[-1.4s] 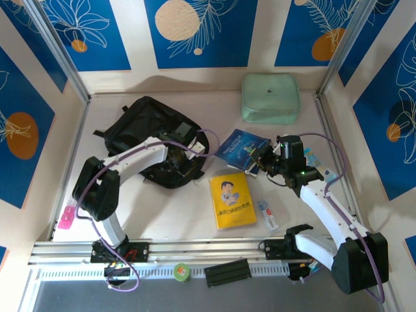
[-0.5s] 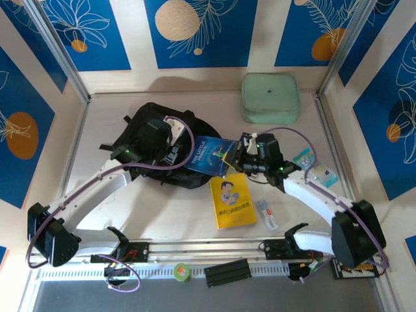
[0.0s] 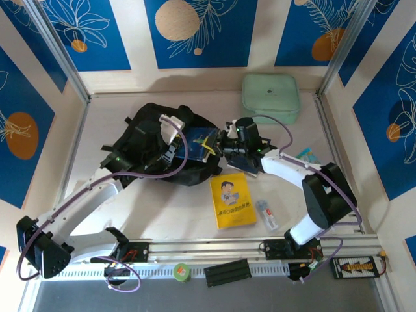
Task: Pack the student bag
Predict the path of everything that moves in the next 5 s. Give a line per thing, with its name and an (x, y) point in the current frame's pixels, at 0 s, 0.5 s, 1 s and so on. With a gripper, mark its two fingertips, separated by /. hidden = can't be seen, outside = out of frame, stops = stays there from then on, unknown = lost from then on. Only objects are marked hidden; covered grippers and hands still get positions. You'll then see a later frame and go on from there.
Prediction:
robot's left gripper: (176, 135)/(176, 135) (179, 133)/(179, 133) (176, 142)/(177, 142) (166, 144)/(166, 144) (170, 150)/(174, 153) (171, 155)/(188, 161) (183, 164)/(201, 167) (199, 180)/(217, 183) (213, 190)/(226, 193) (215, 192)/(227, 195) (215, 194)/(228, 196)
robot's right gripper: (204, 144)/(205, 145) (181, 144)/(182, 145) (175, 143)/(176, 144) (172, 144)/(179, 151) (195, 141)/(202, 149) (226, 174)/(240, 180) (222, 178)/(233, 185) (240, 174)/(251, 182) (252, 190)/(258, 194) (249, 192)/(255, 195) (248, 192)/(253, 195)

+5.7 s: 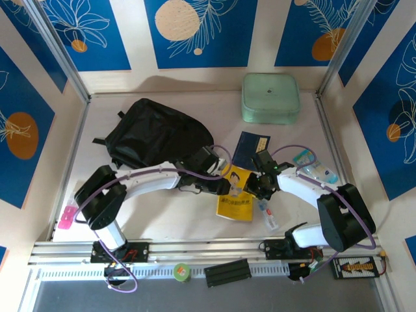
yellow book: (236, 193) (234, 193) (231, 188) (216, 166) (199, 139) (188, 119) (187, 115) (197, 123) (228, 137) (243, 144) (249, 144)
robot's left gripper: (219, 190)/(228, 192) (217, 195)/(223, 196) (221, 188)/(225, 188) (219, 184)/(221, 185) (193, 141)/(195, 140) (187, 125)/(188, 123) (186, 121)/(187, 119) (183, 129)/(187, 123) (172, 147)/(192, 149) (184, 156)/(197, 167) (192, 160)/(197, 166)
robot's right gripper: (248, 191)/(252, 194) (247, 191)/(251, 194) (242, 188)/(246, 191) (238, 185)/(245, 189) (228, 158)/(239, 167) (216, 132)/(219, 146) (201, 127)/(200, 136) (206, 130)/(206, 131) (239, 141)/(240, 143) (253, 148)/(253, 150) (258, 149)/(259, 151)

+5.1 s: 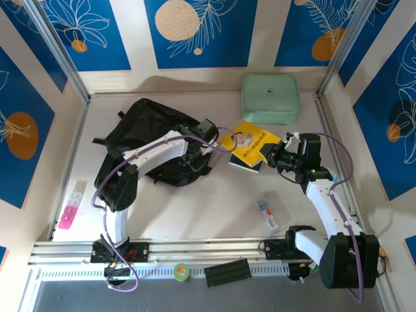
black backpack: (159, 142) (159, 142) (162, 140) (165, 139) (166, 140) (168, 141) (169, 142) stops
yellow book: (250, 144) (248, 146) (241, 144) (237, 143) hidden hidden hidden hidden hidden hidden hidden
robot's left gripper: (191, 159)/(197, 166) (188, 157)/(191, 161) (183, 144)/(184, 144) (180, 137)/(180, 137) (183, 136)/(184, 136) (184, 137)/(184, 137) (185, 138)/(185, 138) (184, 138)/(185, 138) (183, 140)/(183, 140) (181, 150)/(187, 154) (186, 148)/(204, 159)
robot's right gripper: (258, 149)/(259, 151) (257, 151)/(258, 153) (259, 150)/(260, 152) (229, 153)/(230, 154) (206, 143)/(207, 145) (187, 139)/(188, 141) (187, 143)/(192, 147) (196, 146)/(199, 149) (187, 145)/(188, 146) (210, 137)/(217, 141) (244, 150)/(253, 159)

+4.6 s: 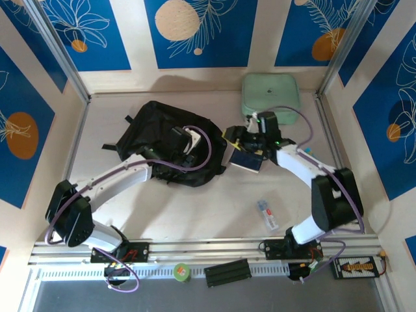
black backpack: (171, 144) (171, 144) (166, 144) (154, 139) stops
navy book with cream label: (250, 151) (250, 151) (250, 151) (249, 158) (248, 161) (236, 168) (231, 175) (228, 180) stops
robot's left gripper: (182, 152)/(190, 157) (180, 145)/(199, 153) (157, 158)/(176, 157) (136, 148)/(156, 146) (154, 138)/(176, 137) (177, 148)/(197, 147) (186, 155)/(205, 154) (206, 176)/(221, 175) (204, 183)/(215, 181) (208, 185)/(215, 184) (209, 186)/(216, 184)
robot's right gripper: (223, 136)/(231, 142) (243, 150)/(252, 158) (239, 157)/(248, 165) (239, 168)/(249, 175) (238, 147)/(249, 154) (225, 162)/(237, 167) (225, 165)/(236, 171) (240, 175)/(248, 179) (242, 178)/(247, 180) (241, 178)/(245, 180) (240, 179)/(244, 181)

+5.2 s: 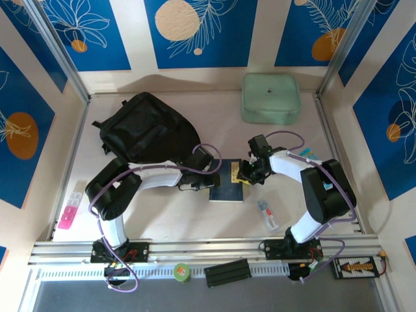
navy book with cream label: (226, 180) (228, 179) (232, 174) (220, 158) (207, 142) (197, 128) (199, 127) (201, 126) (213, 125) (234, 132) (242, 143)
robot's left gripper: (210, 185)/(218, 184) (212, 183)/(219, 182) (224, 178)/(229, 177) (219, 181)/(220, 181) (206, 154)/(207, 154) (192, 135)/(193, 135) (193, 131)/(193, 130) (194, 131)/(194, 130) (187, 144)/(193, 134) (162, 142)/(183, 146) (163, 155)/(175, 168)
robot's right gripper: (240, 179)/(243, 181) (241, 179)/(244, 181) (241, 177)/(244, 178) (242, 177)/(245, 178) (238, 156)/(249, 164) (217, 143)/(222, 154) (212, 130)/(214, 142) (208, 130)/(209, 135) (220, 132)/(220, 133) (245, 141)/(245, 142) (247, 150)/(248, 152)

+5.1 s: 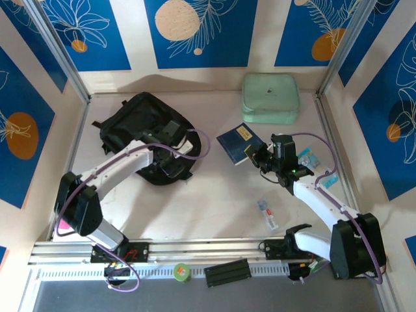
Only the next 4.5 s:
black backpack: (151, 138) (151, 138) (152, 138) (158, 142) (163, 145) (165, 146) (166, 147) stops
navy book with cream label: (242, 144) (242, 146) (242, 147) (232, 147) hidden hidden hidden hidden hidden hidden
robot's left gripper: (163, 156)/(175, 169) (165, 156)/(171, 166) (171, 159)/(173, 163) (166, 139)/(166, 140) (168, 142)/(169, 143) (171, 144)/(172, 145) (173, 144)/(173, 144) (173, 144)/(174, 145) (179, 146)/(181, 148) (189, 155)/(198, 165)
robot's right gripper: (247, 150)/(248, 152) (246, 153)/(247, 154) (247, 154)/(247, 155) (245, 152)/(246, 153) (216, 159)/(217, 160) (199, 150)/(200, 151) (184, 146)/(185, 147) (177, 148)/(179, 150) (187, 150)/(194, 157) (225, 156)/(234, 166)

